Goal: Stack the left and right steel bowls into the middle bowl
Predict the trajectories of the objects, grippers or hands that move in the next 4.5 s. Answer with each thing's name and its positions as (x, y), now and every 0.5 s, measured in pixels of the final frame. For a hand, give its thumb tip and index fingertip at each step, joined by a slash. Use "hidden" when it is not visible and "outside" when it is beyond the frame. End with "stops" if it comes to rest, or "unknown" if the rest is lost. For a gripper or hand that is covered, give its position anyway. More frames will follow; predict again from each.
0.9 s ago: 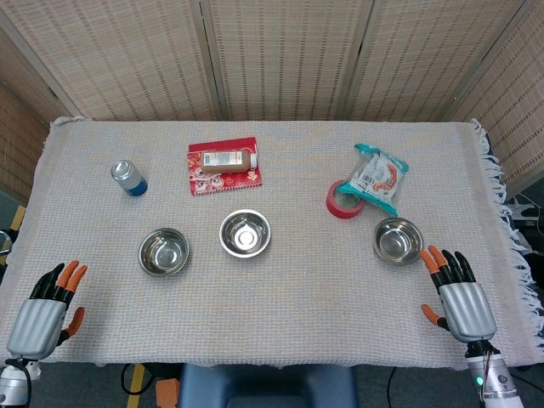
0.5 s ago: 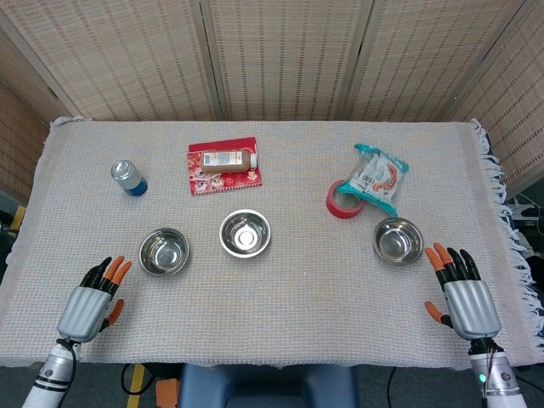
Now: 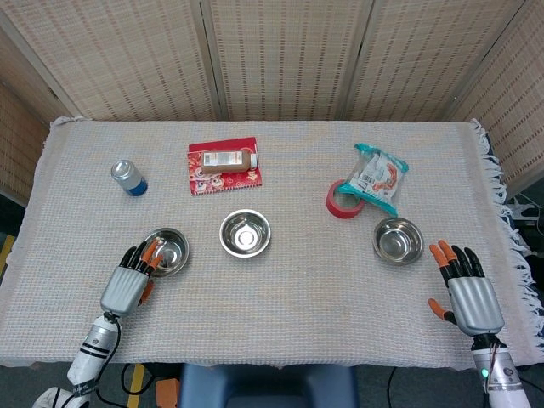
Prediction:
steel bowl: (164, 252) (173, 238) (198, 222) (240, 227) (247, 230) stops
steel bowl: (398, 241) (398, 241) (398, 241) (398, 241) (398, 241) (398, 241) (387, 239) (318, 229) (269, 228) (244, 229)
left robot hand: (152, 282)/(161, 257) (162, 263)/(166, 247) (189, 244)/(190, 233) (227, 249)/(238, 224) (197, 263)/(211, 232) (153, 275)/(165, 241) (138, 276)/(147, 241) (112, 278)/(117, 240) (92, 278)/(92, 239) (81, 278)/(78, 238)
right robot hand: (430, 300)/(431, 246) (433, 299)/(435, 244) (433, 298)/(436, 243) (434, 298)/(437, 242) (409, 293)/(404, 240) (396, 276)/(391, 242) (385, 267)/(383, 244) (322, 255)/(317, 234) (279, 252)/(264, 221) (258, 252)/(236, 212)

